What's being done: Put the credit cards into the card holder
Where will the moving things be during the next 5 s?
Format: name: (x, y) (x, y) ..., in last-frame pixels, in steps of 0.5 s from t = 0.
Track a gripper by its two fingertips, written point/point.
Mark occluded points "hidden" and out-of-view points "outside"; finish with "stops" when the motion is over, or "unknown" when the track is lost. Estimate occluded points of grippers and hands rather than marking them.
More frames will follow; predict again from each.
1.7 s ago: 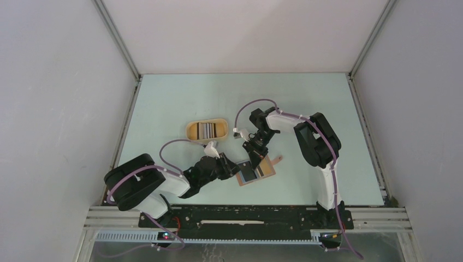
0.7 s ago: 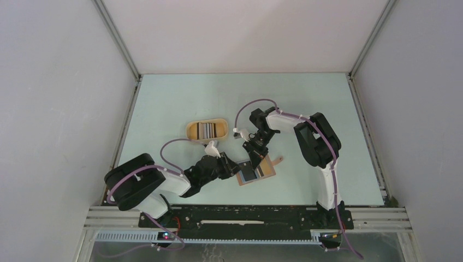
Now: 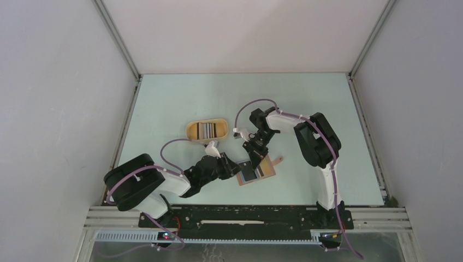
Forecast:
dark grey card: (248, 172) (249, 172) (249, 171) (251, 171) (253, 170) (256, 170) (258, 169) (259, 169) stops
robot's left gripper: (239, 168)/(242, 167) (240, 168)/(242, 167) (240, 169)/(242, 168) (242, 168)/(244, 167) (245, 166)/(247, 166) (248, 164)/(250, 164) (250, 163)/(252, 163) (250, 162)/(252, 162) (251, 161)/(253, 161) (254, 159)/(255, 158) (254, 159)/(256, 158)
robot's right gripper: (253, 169)/(253, 169) (253, 169)/(253, 169) (253, 170)/(254, 170) (253, 171)/(254, 169) (251, 169)/(253, 166) (252, 167)/(255, 162) (252, 167)/(255, 159) (261, 159)/(265, 150) (259, 168)/(267, 157) (255, 166)/(266, 157) (255, 168)/(266, 159)

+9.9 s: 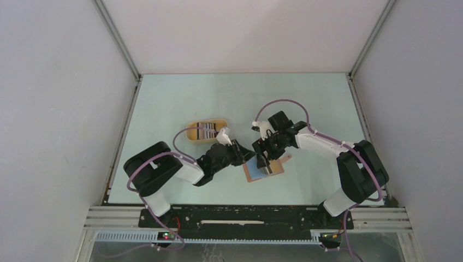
robot's left gripper: (252, 153)/(254, 153) (253, 156)/(255, 155) (258, 156)/(261, 155) (271, 152)/(274, 152) (249, 131)/(258, 134) (198, 119)/(216, 118) (176, 119)/(190, 110) (174, 131)/(180, 120) (182, 129)/(186, 120) (184, 132)/(188, 124) (185, 131)/(188, 124)
robot's right gripper: (258, 167)/(268, 159) (258, 166)/(268, 158) (272, 152)/(279, 144) (276, 149)/(281, 141) (277, 143)/(283, 126) (253, 137)/(256, 126) (213, 120)/(220, 117) (206, 125)/(214, 124) (206, 128)/(218, 128) (204, 131)/(218, 131) (201, 130)/(214, 132)

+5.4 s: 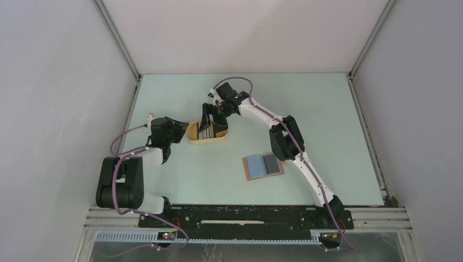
black card: (215, 130) (215, 130) (215, 130) (215, 130) (215, 130) (214, 129) (216, 124) (218, 118) (236, 133) (262, 147) (260, 150)
robot's left gripper: (185, 130)/(188, 124) (187, 129)/(190, 123) (187, 128)/(190, 123) (188, 128)/(191, 123) (188, 128)/(191, 123) (188, 128)/(191, 123) (189, 128)/(191, 122) (189, 118)/(193, 113) (208, 119)/(212, 125) (225, 130)/(232, 144) (247, 148)/(251, 159)
robot's right gripper: (200, 132)/(211, 134) (199, 132)/(209, 135) (201, 132)/(210, 134) (203, 130)/(213, 133) (207, 129)/(215, 132) (213, 129)/(215, 130) (218, 129)/(218, 129) (221, 120)/(221, 120) (247, 130)/(247, 130) (269, 149)/(269, 149) (264, 150)/(264, 150)

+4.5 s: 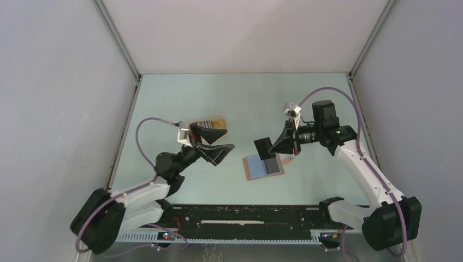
black card: (264, 148) (260, 150) (257, 151) (256, 152) (255, 153) (254, 154) (252, 155) (253, 156) (254, 158) stops
robot's left gripper: (227, 131)/(233, 144) (247, 148)/(251, 159) (251, 148)/(252, 151) (253, 148)/(254, 149) (254, 152)/(254, 152) (253, 152)/(253, 152) (250, 151)/(250, 151) (250, 153)/(250, 153) (253, 154)/(253, 154) (252, 160)/(252, 160) (255, 158)/(255, 158)
robot's right gripper: (269, 150)/(269, 150) (264, 150)/(264, 150) (261, 153)/(261, 153) (260, 154)/(260, 154) (259, 155)/(259, 155) (258, 156)/(258, 156) (259, 159)/(258, 151) (270, 154)/(273, 146) (274, 160)/(276, 156) (275, 163)/(276, 162) (275, 164)/(277, 163)

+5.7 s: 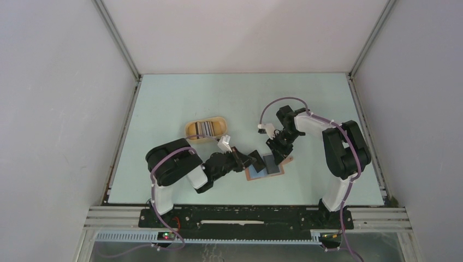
robot's right gripper: (276, 165)/(277, 163) (276, 165)/(277, 163) (276, 165)/(277, 163) (276, 165)/(277, 163) (275, 164)/(277, 162) (269, 156)/(271, 154) (263, 155)/(263, 155) (259, 156)/(260, 156) (262, 158)/(262, 158) (263, 158)/(263, 158) (264, 153)/(264, 153)

